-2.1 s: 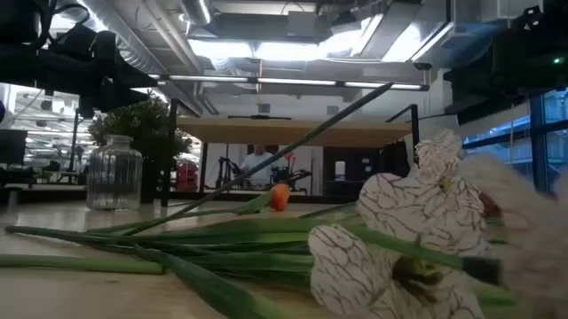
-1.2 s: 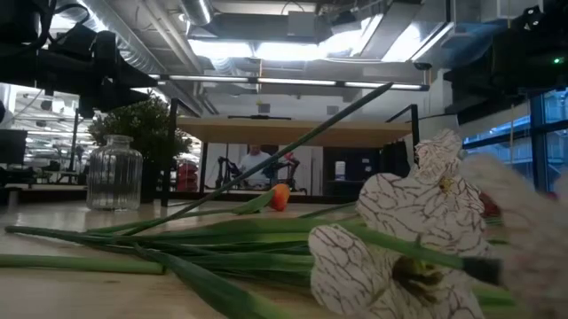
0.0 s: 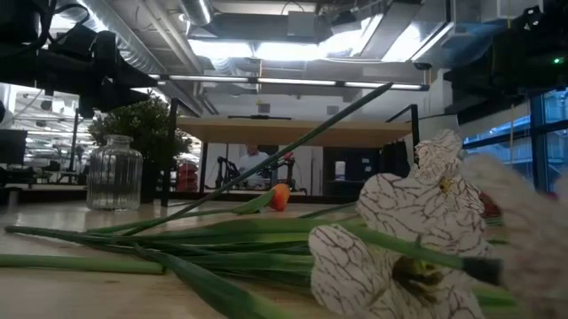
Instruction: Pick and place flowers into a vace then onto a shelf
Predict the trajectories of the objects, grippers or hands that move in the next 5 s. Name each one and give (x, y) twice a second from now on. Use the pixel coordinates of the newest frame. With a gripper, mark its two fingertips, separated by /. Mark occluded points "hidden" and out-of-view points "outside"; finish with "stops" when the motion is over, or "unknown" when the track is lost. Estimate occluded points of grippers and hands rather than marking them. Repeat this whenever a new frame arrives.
robot's right gripper: (441, 77)/(449, 86) (441, 76)/(449, 85) (442, 76)/(448, 92) (441, 83)/(448, 101) (441, 80)/(447, 101) (445, 29)/(444, 55) outside/(419, 9) (449, 40)/(481, 55) (499, 130)/(550, 127) (513, 204)/outside (519, 243)/outside

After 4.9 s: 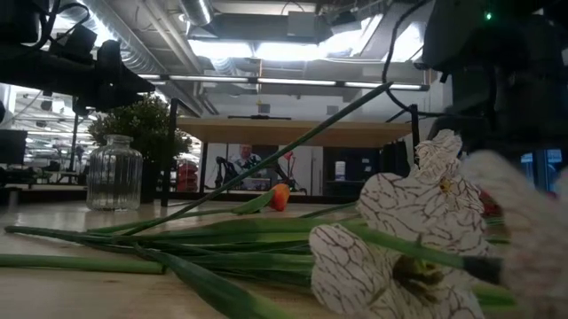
red flower sprig: (486, 207) (486, 207) (486, 207) (424, 111) hidden hidden hidden hidden hidden hidden hidden
robot's right gripper: (517, 238)/outside (535, 248)/outside (562, 250)/(564, 250) (414, 104)/(414, 104) outside outside outside outside outside outside outside

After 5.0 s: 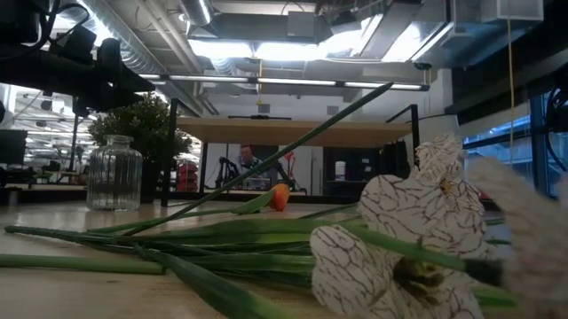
robot's left gripper: (145, 98)/(155, 88) (145, 98)/(155, 88) (145, 98)/(155, 88) (145, 98)/(155, 88) (145, 98)/(155, 88) (145, 97)/(155, 87) (145, 97)/(155, 87) (145, 98)/(155, 86) (156, 88)/(159, 71) (158, 85)/(158, 67) (159, 83)/(157, 64)
robot's right gripper: outside outside outside outside outside outside outside outside outside (209, 11)/(215, 36) (207, 29)/(217, 54)

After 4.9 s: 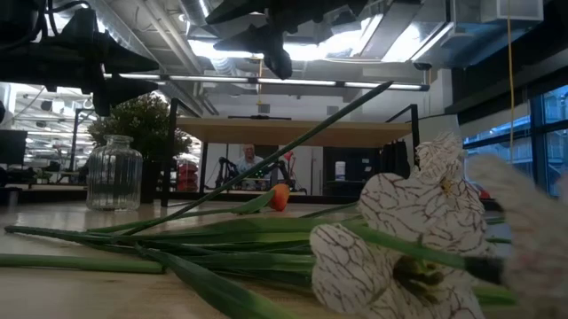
orange tulip: (233, 207) (233, 207) (233, 207) (233, 207) (233, 207) (233, 207) (222, 207) (210, 207) (197, 207) (197, 207) (193, 211)
robot's left gripper: (158, 85)/(158, 66) (159, 82)/(156, 62) (159, 81)/(154, 61) (157, 81)/(149, 60) (157, 80)/(148, 60) (157, 80)/(148, 60) (157, 84)/(148, 64) stops
robot's right gripper: (206, 20)/(213, 45) (222, 65)/(237, 84) (216, 59)/(231, 79) (207, 123)/(226, 140) (206, 179)/(228, 193) (216, 188)/(237, 200) (219, 213)/(241, 223) (205, 209)/(212, 214) (171, 169)/(176, 172) (192, 184)/(197, 187) (197, 214)/(202, 216)

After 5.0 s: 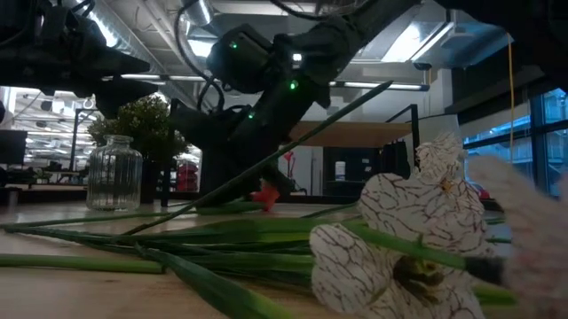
orange tulip: (193, 211) (252, 213) stops
robot's right gripper: (197, 214)/(202, 216) (244, 213)/(247, 213) (216, 182)/(220, 183) (245, 156)/(265, 164) (205, 158)/(239, 172) (219, 163)/(251, 175) (246, 192)/(273, 201) (267, 222)/(291, 230) (270, 226)/(297, 231) (282, 224)/(308, 229) (283, 224)/(311, 229)

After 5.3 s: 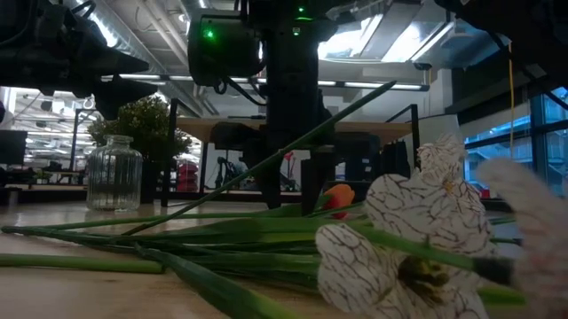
orange tulip: (252, 213) (252, 213) (252, 213) (259, 214) (263, 157) (266, 85) hidden hidden hidden hidden hidden
white veined flowers with long leaves: (377, 245) (377, 245) (377, 245) (381, 245) (391, 246) (401, 248) stops
thick green stem: (82, 263) (82, 263) (82, 263) (82, 263) (74, 274) (64, 288) stops
robot's left gripper: (156, 88)/(147, 68) (156, 88)/(147, 68) (156, 87)/(146, 67) (156, 87)/(146, 67) (156, 88)/(146, 68) (156, 88)/(147, 68) (156, 86)/(147, 66) (159, 79)/(153, 58) (157, 86)/(158, 69) stops
robot's right gripper: (282, 223)/(310, 228) (285, 221)/(313, 227) (285, 221)/(313, 226) (291, 227)/(307, 229) (287, 213)/(289, 213) (251, 94)/(252, 94) outside outside outside outside outside

